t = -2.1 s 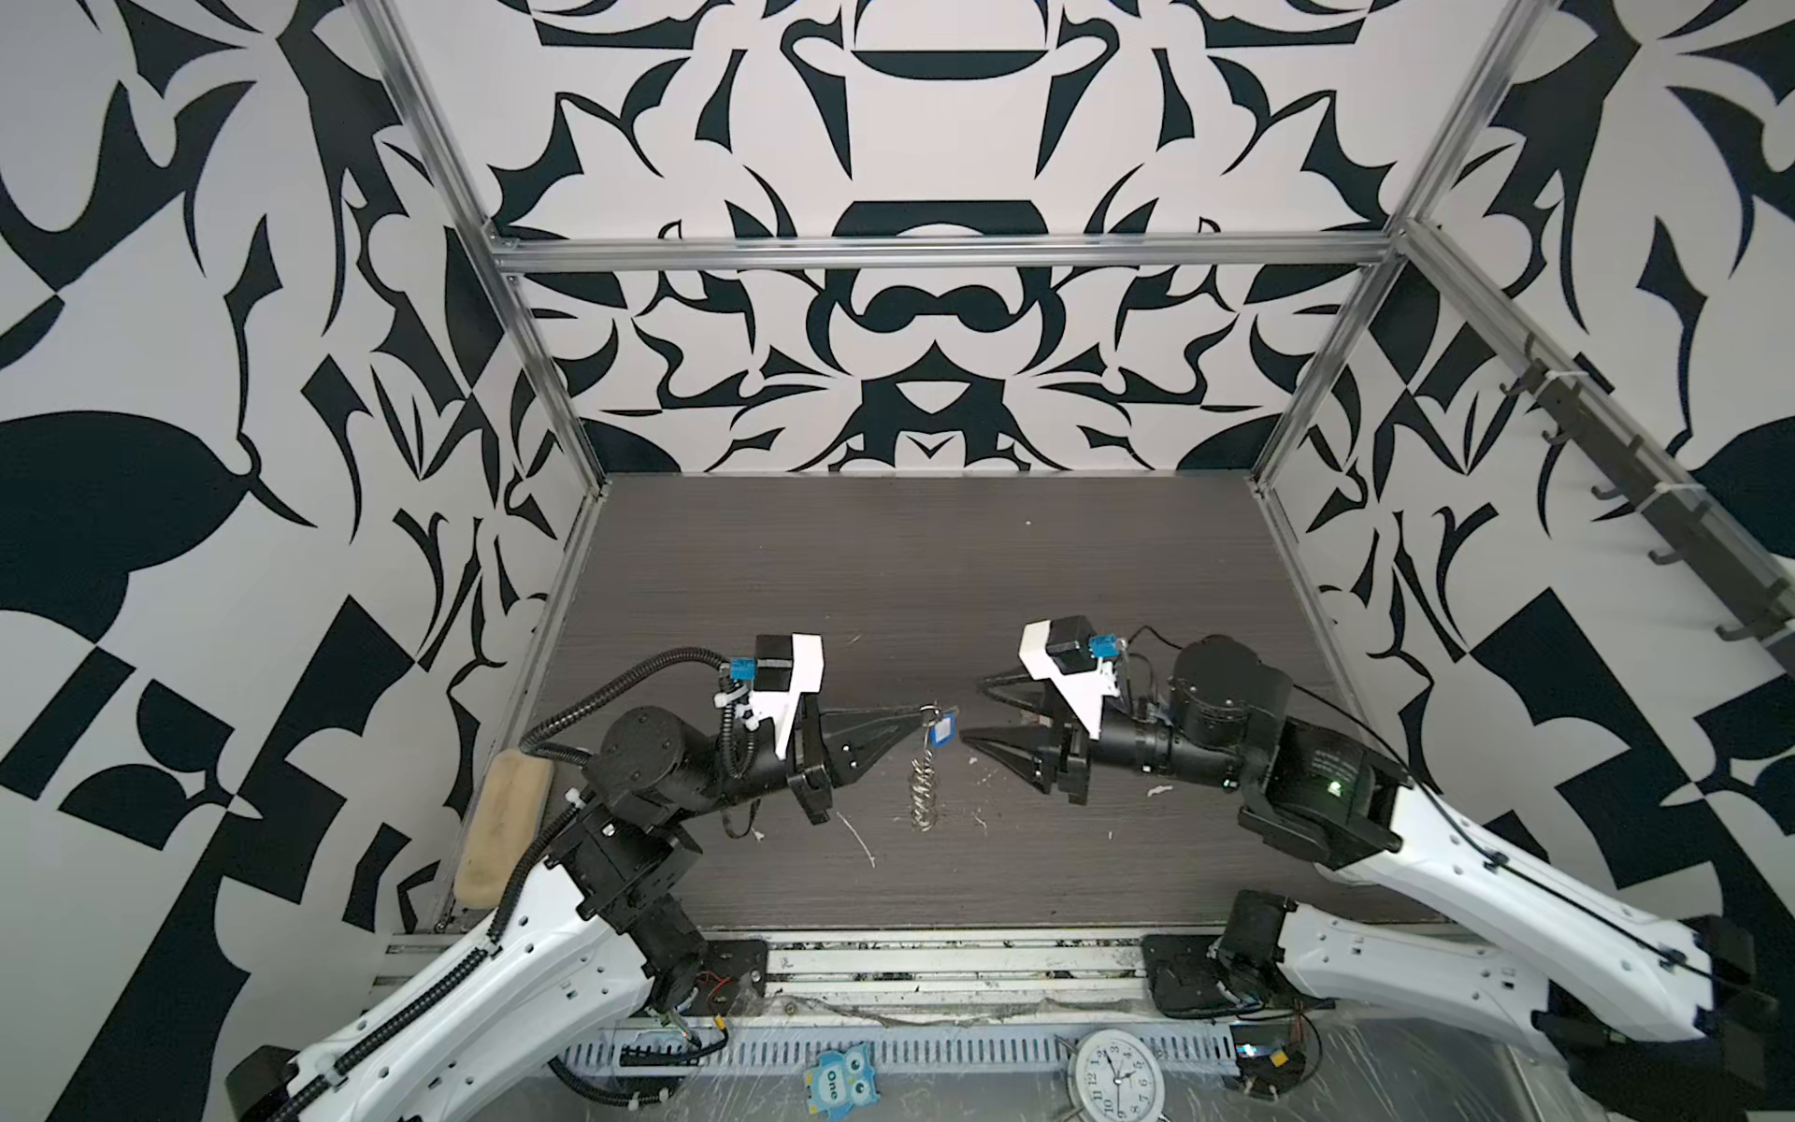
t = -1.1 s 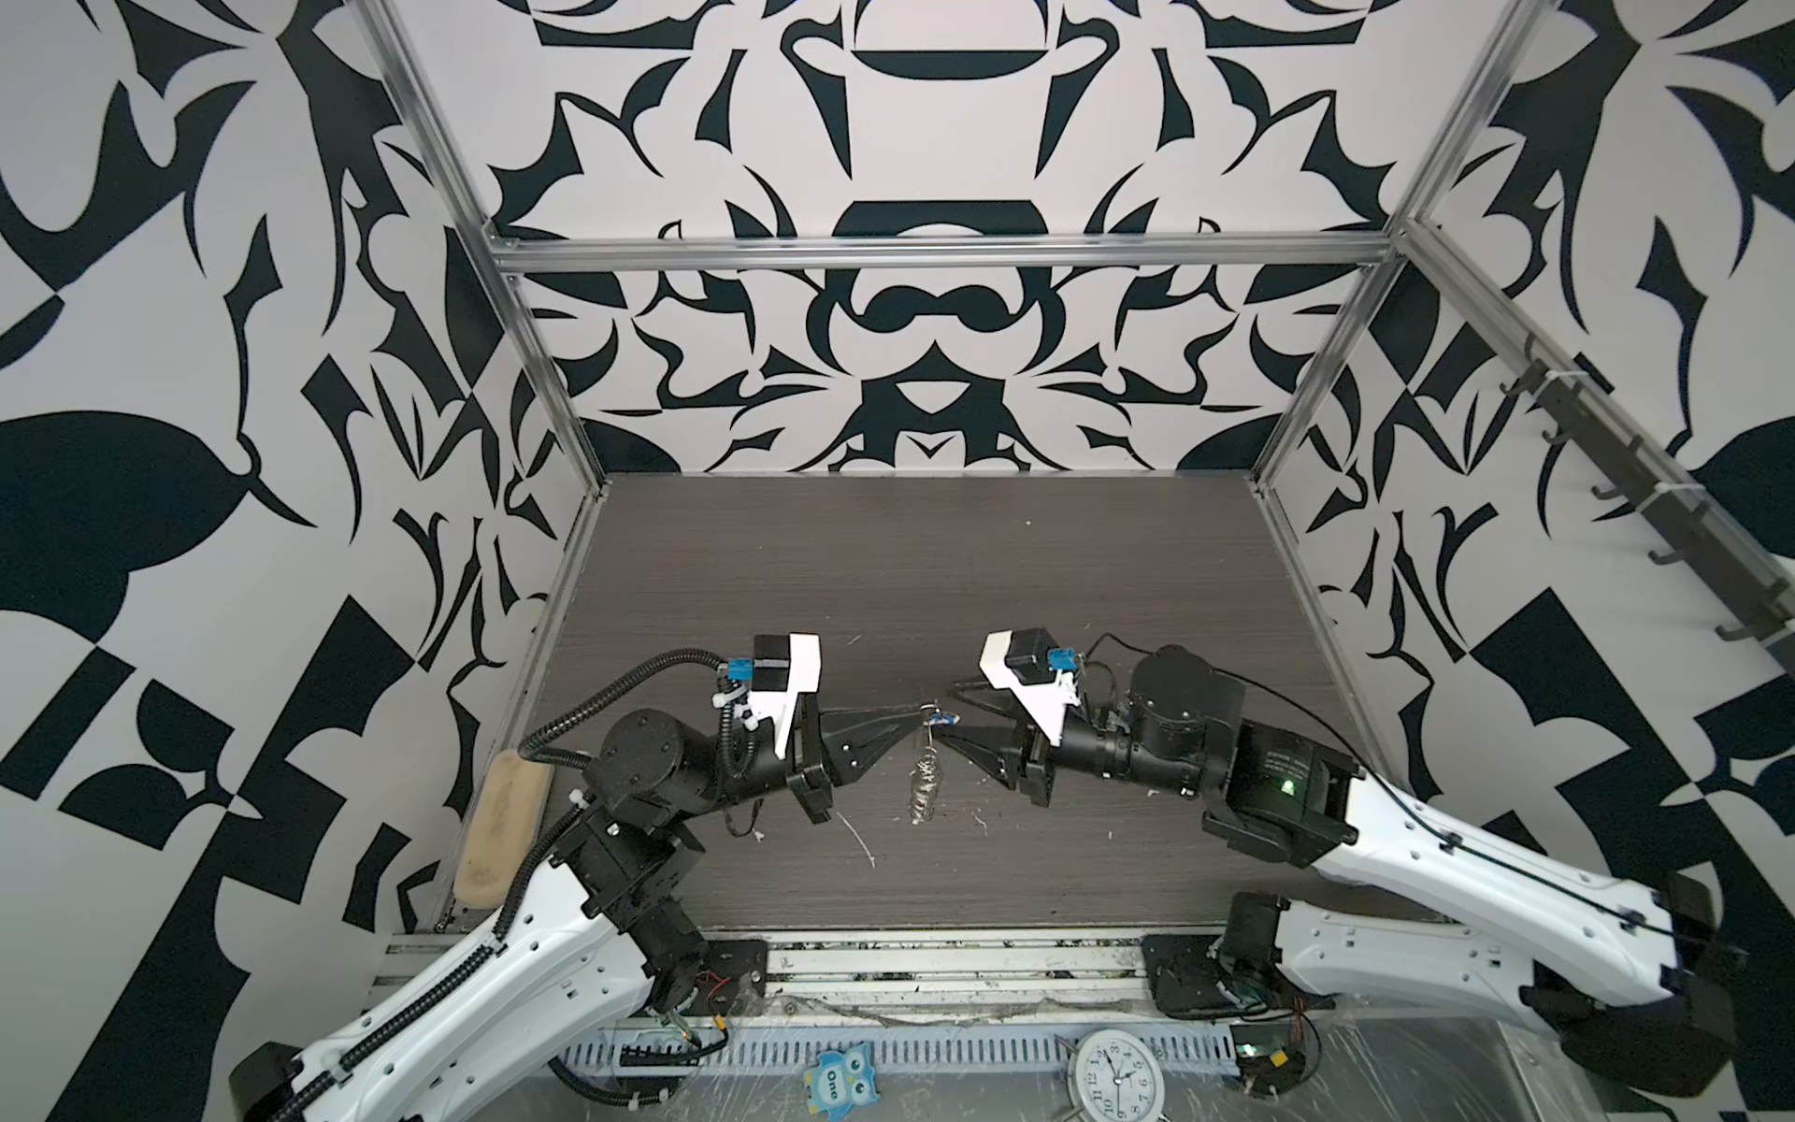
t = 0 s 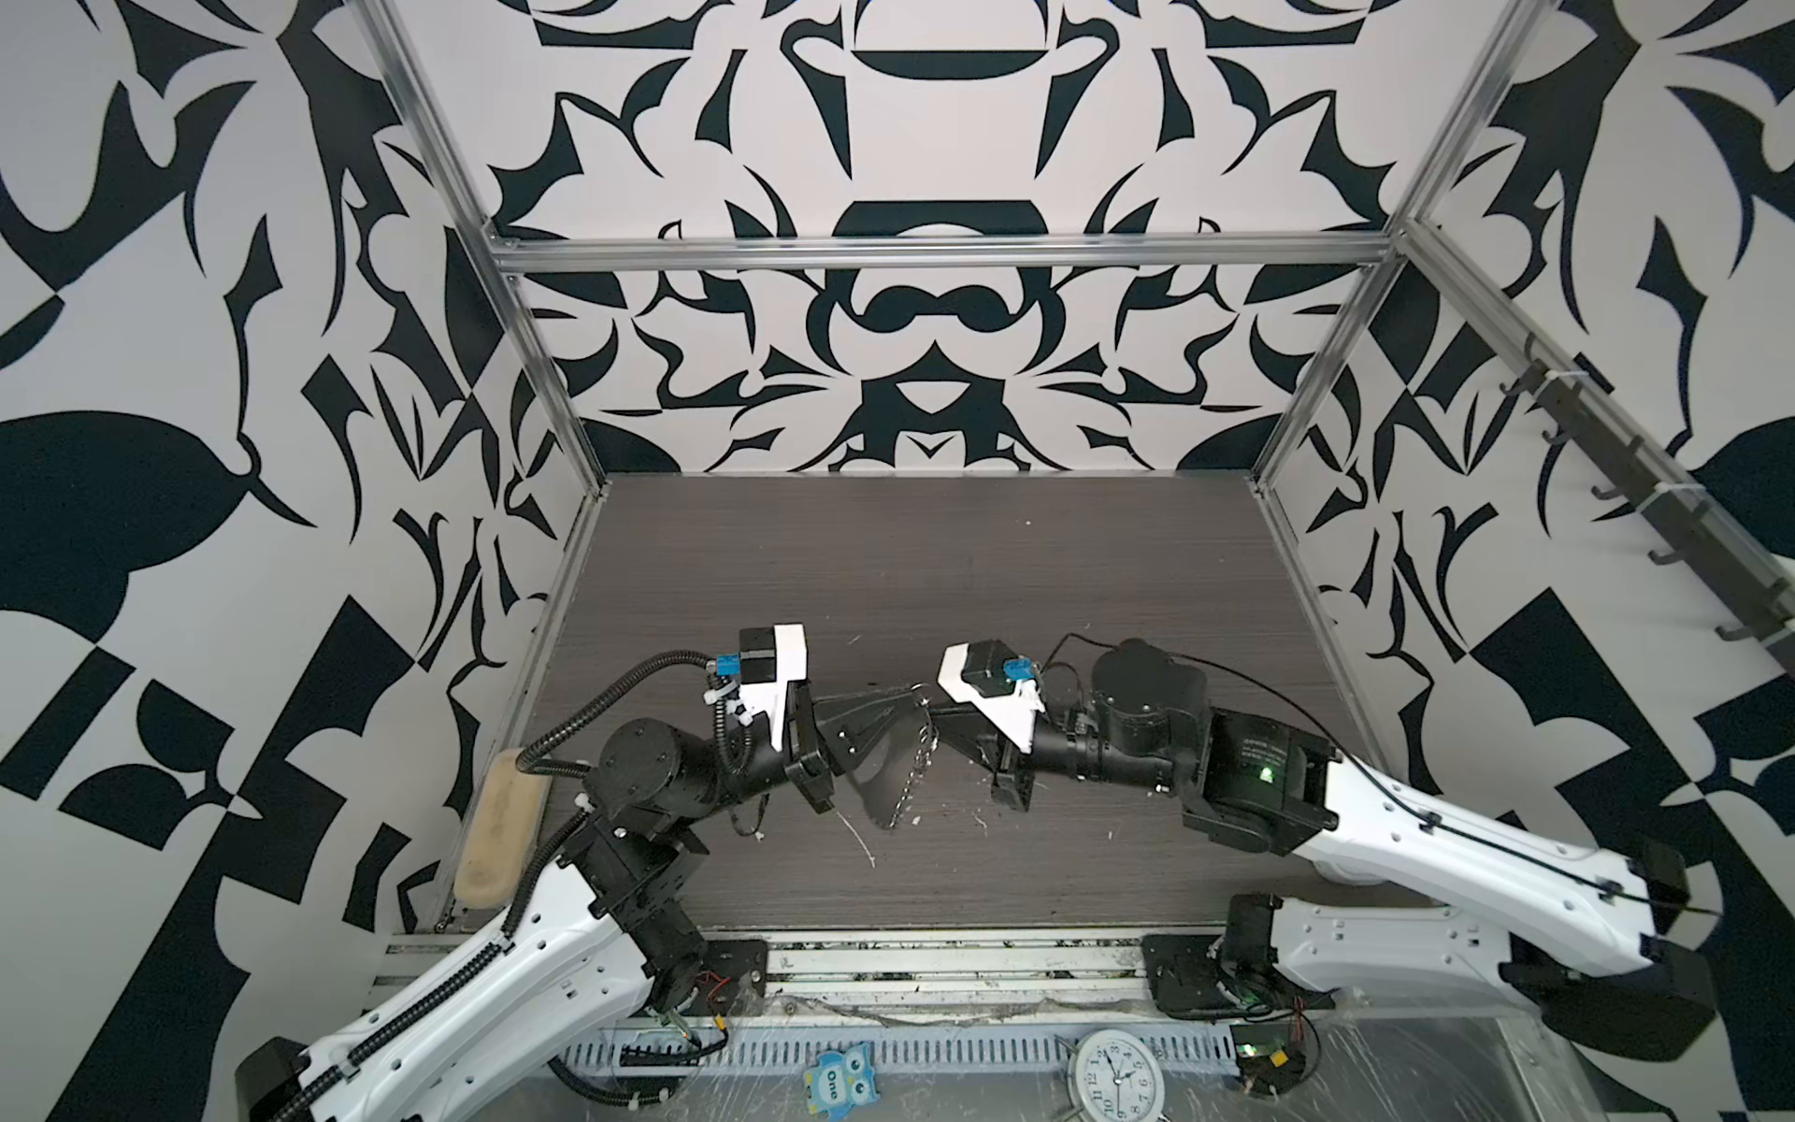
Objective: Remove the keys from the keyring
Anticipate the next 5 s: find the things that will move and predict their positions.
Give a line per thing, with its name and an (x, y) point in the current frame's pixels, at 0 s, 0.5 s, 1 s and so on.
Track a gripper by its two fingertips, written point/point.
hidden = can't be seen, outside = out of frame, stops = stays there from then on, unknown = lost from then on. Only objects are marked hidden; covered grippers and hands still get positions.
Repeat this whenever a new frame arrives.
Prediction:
metal keyring plate with small rings: (895, 766) (885, 774) (916, 768) (915, 774) (918, 784) (913, 778) (945, 784) (971, 794) (963, 805) (951, 797) (939, 790)
key with blue tag: hidden hidden (921, 734) (919, 742) (928, 741) (933, 752) (960, 751) (978, 758) (973, 768) (965, 761) (958, 753)
robot's left gripper: (914, 693)/(914, 694) (914, 697)/(914, 697) (903, 714)/(904, 714) (907, 720)/(907, 720) (914, 726)/(914, 726) (912, 727)/(912, 727) (911, 709)/(917, 739) (946, 729)/(950, 753) (951, 734)/(955, 753) (954, 746)/(954, 749) (943, 738)/(943, 738)
robot's right gripper: (913, 724)/(914, 721) (903, 730)/(904, 727) (930, 738)/(930, 736) (948, 761)/(961, 717) (919, 746)/(929, 709) (920, 730)/(920, 728) (966, 706)/(966, 705) (964, 747)/(964, 746) (964, 750)/(964, 749) (957, 743)/(957, 742) (953, 736)/(957, 705)

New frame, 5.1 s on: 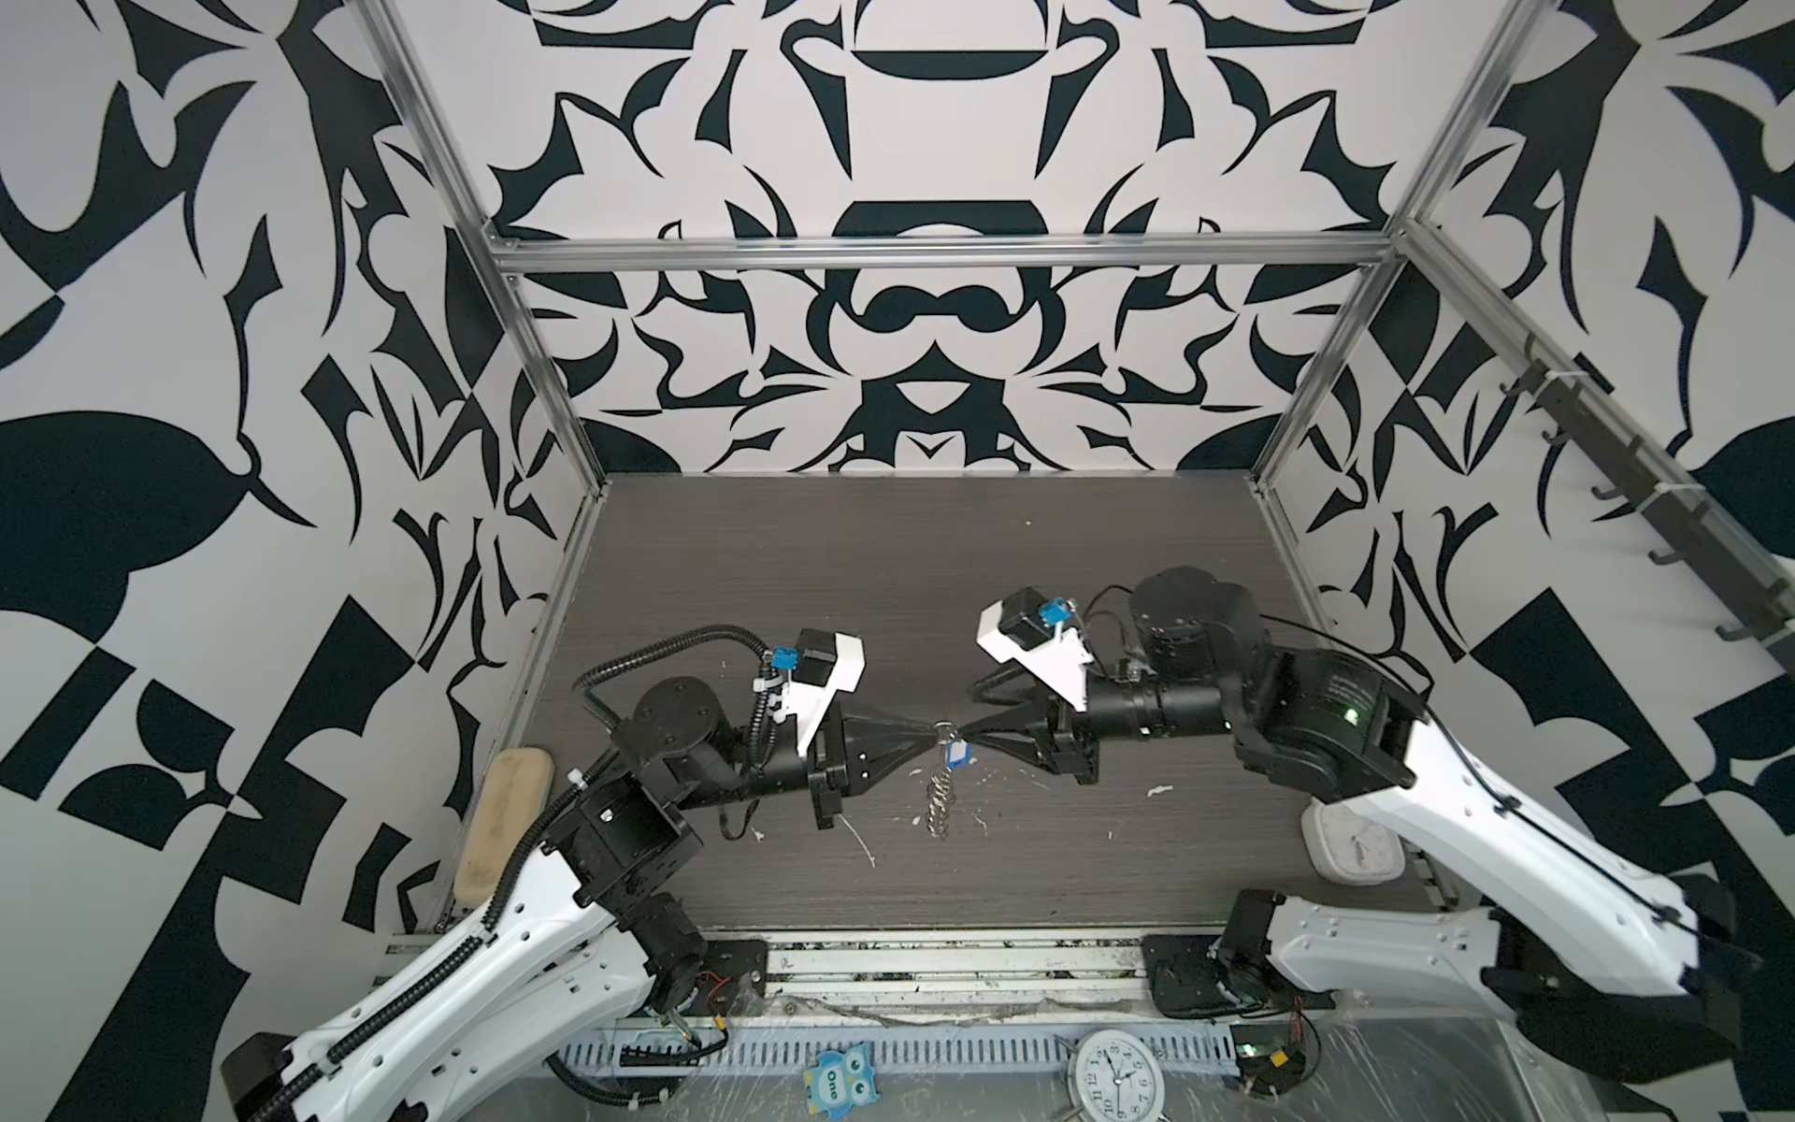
metal keyring plate with small rings: (937, 788) (929, 780) (920, 772) (907, 775) (890, 784) (896, 783) (920, 785) (926, 787) (923, 793) (928, 788) (937, 784)
key with blue tag: (956, 752) (946, 740) (935, 728) (928, 724) hidden hidden (926, 749) (930, 755) (932, 759) (940, 756) (947, 755)
robot's left gripper: (936, 736)/(936, 736) (923, 726)/(923, 727) (919, 720)/(919, 721) (910, 707)/(910, 707) (912, 701)/(912, 701) (902, 713)/(902, 713) (914, 734)/(914, 734) (916, 737)/(917, 737) (917, 736)/(917, 737) (909, 723)/(913, 745) (928, 718)/(935, 740)
robot's right gripper: (962, 732)/(969, 696) (959, 746)/(971, 696) (937, 735)/(942, 707) (927, 721)/(928, 719) (898, 732)/(898, 730) (922, 740)/(923, 736) (948, 755)/(954, 711) (929, 749)/(931, 722) (924, 735)/(924, 733) (933, 733)/(933, 732) (942, 735)/(942, 734)

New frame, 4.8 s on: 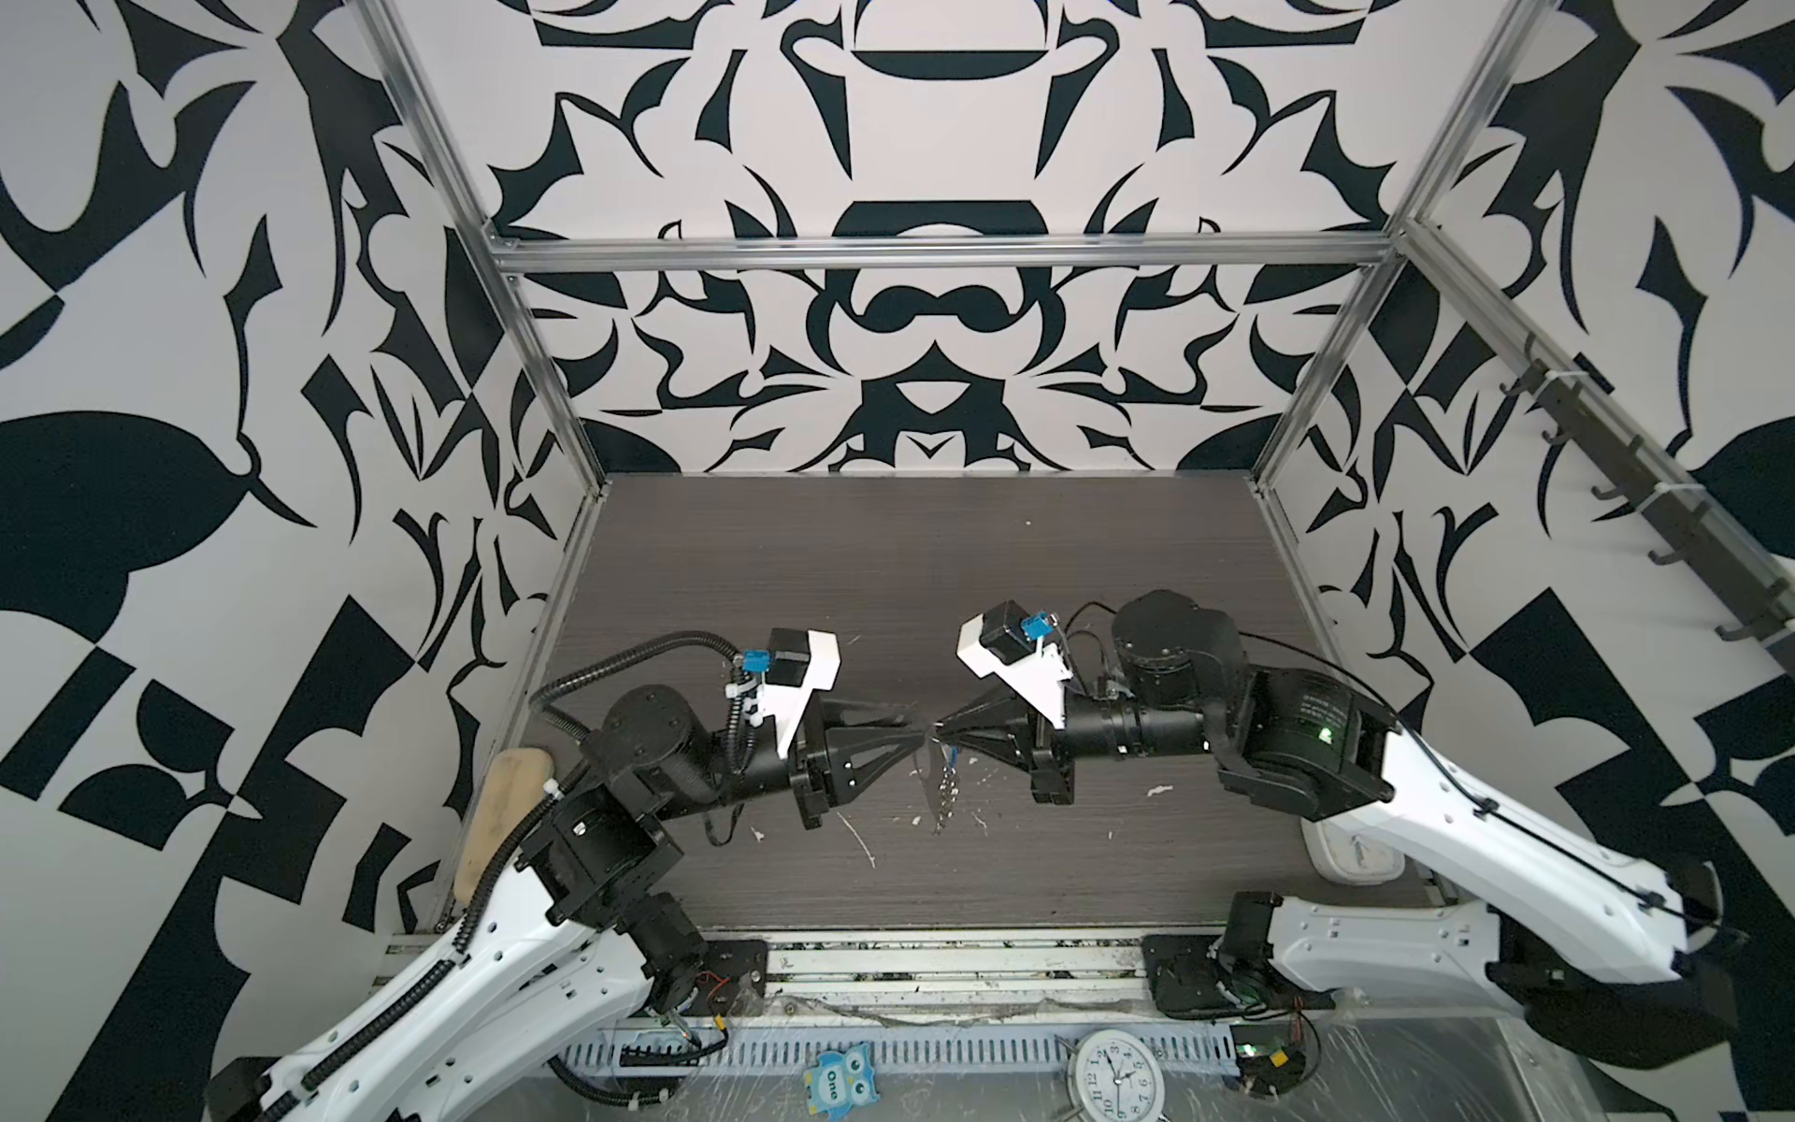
metal keyring plate with small rings: (937, 783) (937, 787) (937, 788) (935, 789) (931, 790) (926, 791) (926, 790) (926, 788) (906, 815) (945, 795) (915, 785)
key with blue tag: (948, 755) (946, 757) (945, 757) (944, 757) (939, 756) (935, 755) (933, 746) (931, 738) hidden (910, 740) (972, 722)
robot's left gripper: (919, 714)/(925, 737) (933, 727)/(937, 743) (932, 734)/(933, 738) (931, 735)/(932, 736) (925, 737)/(925, 737) (925, 738)/(925, 738) (925, 741)/(925, 741) (922, 737)/(922, 737) (919, 713)/(919, 714) (889, 722)/(889, 722) (884, 709)/(884, 709)
robot's right gripper: (940, 733)/(940, 732) (942, 735)/(942, 734) (935, 734)/(936, 733) (935, 735)/(937, 727) (959, 756)/(970, 711) (944, 769)/(959, 712) (933, 767)/(945, 722) (932, 750)/(933, 748) (886, 756)/(887, 755) (923, 747)/(924, 746) (987, 724)/(987, 724)

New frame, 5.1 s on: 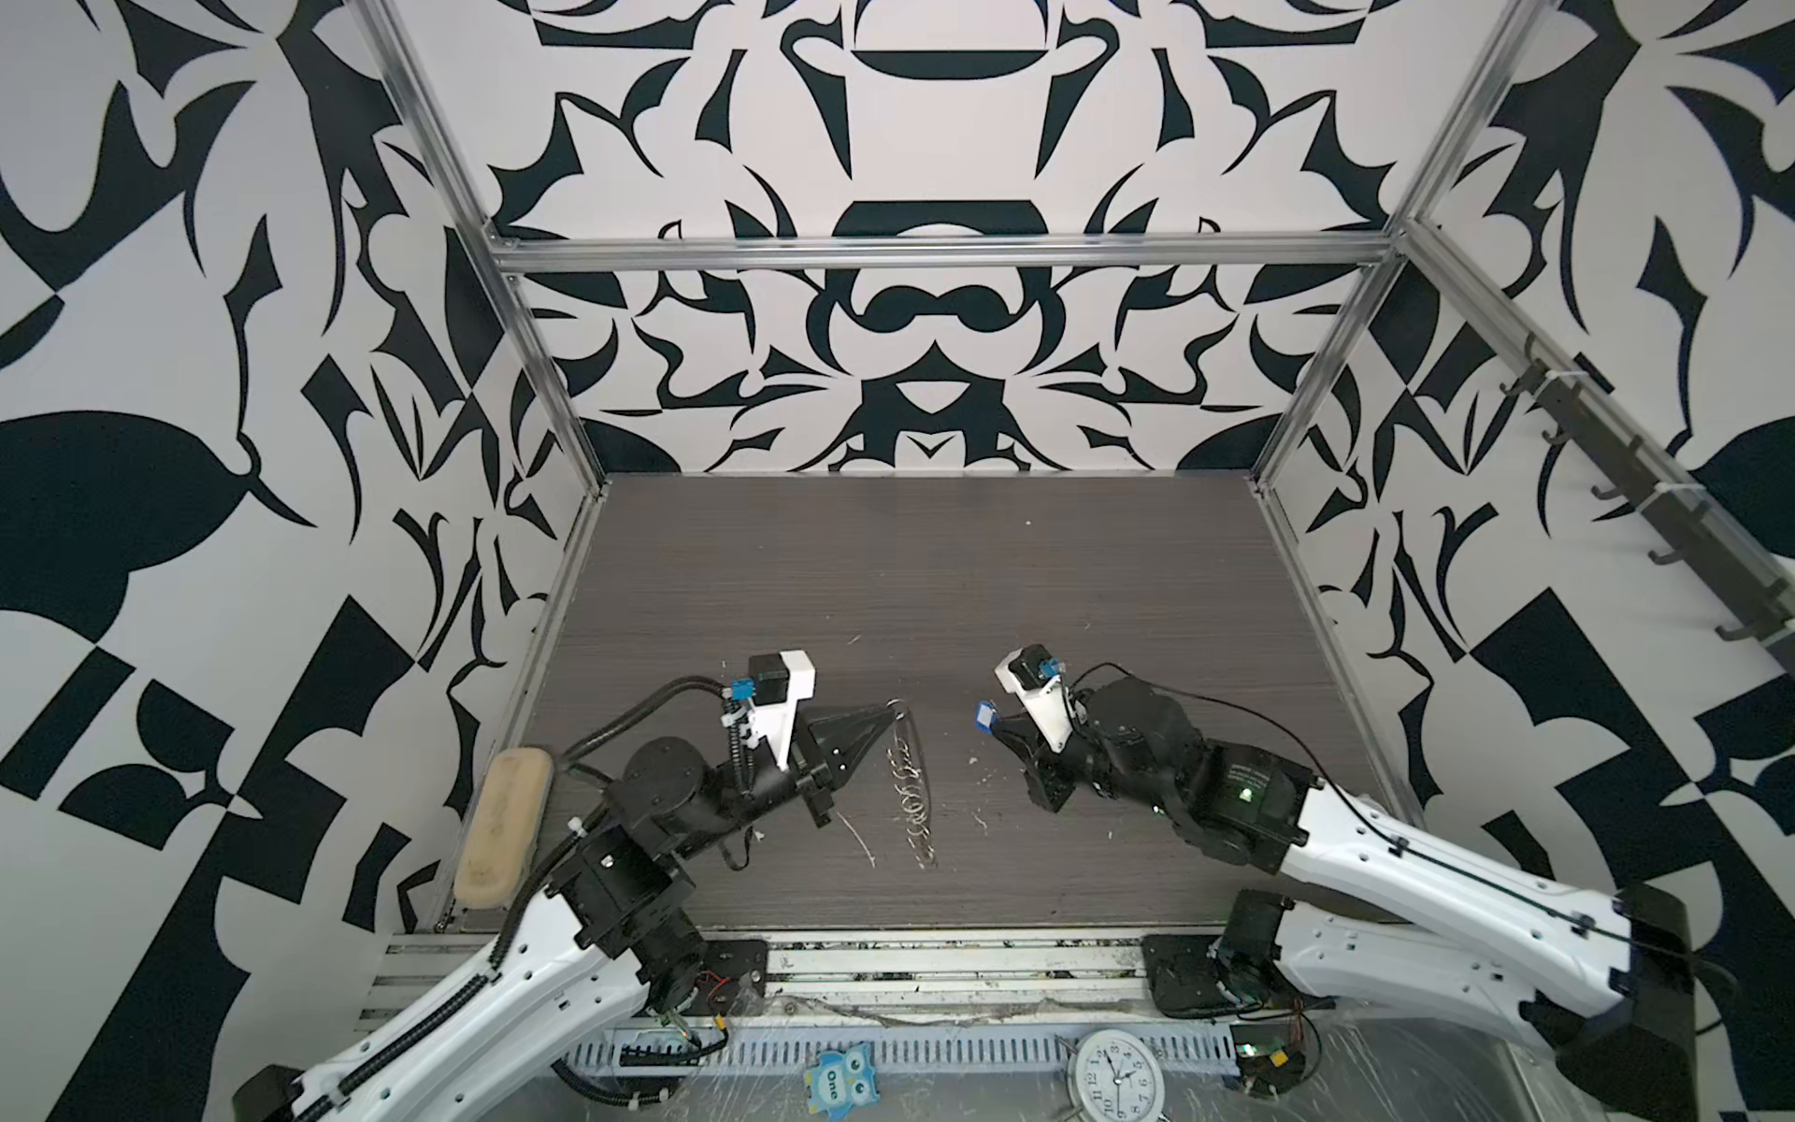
metal keyring plate with small rings: (909, 783) (906, 741) (889, 735) (874, 738) stops
key with blue tag: (984, 718) (976, 769) (968, 785) stops
robot's left gripper: (892, 711)/(892, 711) (888, 713)/(888, 713) (844, 703)/(848, 702) (797, 702)/(818, 694) (766, 670)/(823, 657) (705, 592)/(781, 576) (618, 633)/(691, 610) (634, 660)/(703, 642) (626, 652)/(694, 631) stops
robot's right gripper: (993, 729)/(994, 728) (986, 781)/(987, 781) (977, 801)/(977, 800) (979, 784)/(983, 782) (986, 714)/(1024, 696) (1061, 659)/(1136, 646) (1095, 652)/(1178, 649) (1108, 647)/(1194, 649) (1122, 623)/(1209, 624) (1148, 639)/(1223, 640) (1128, 654)/(1198, 653)

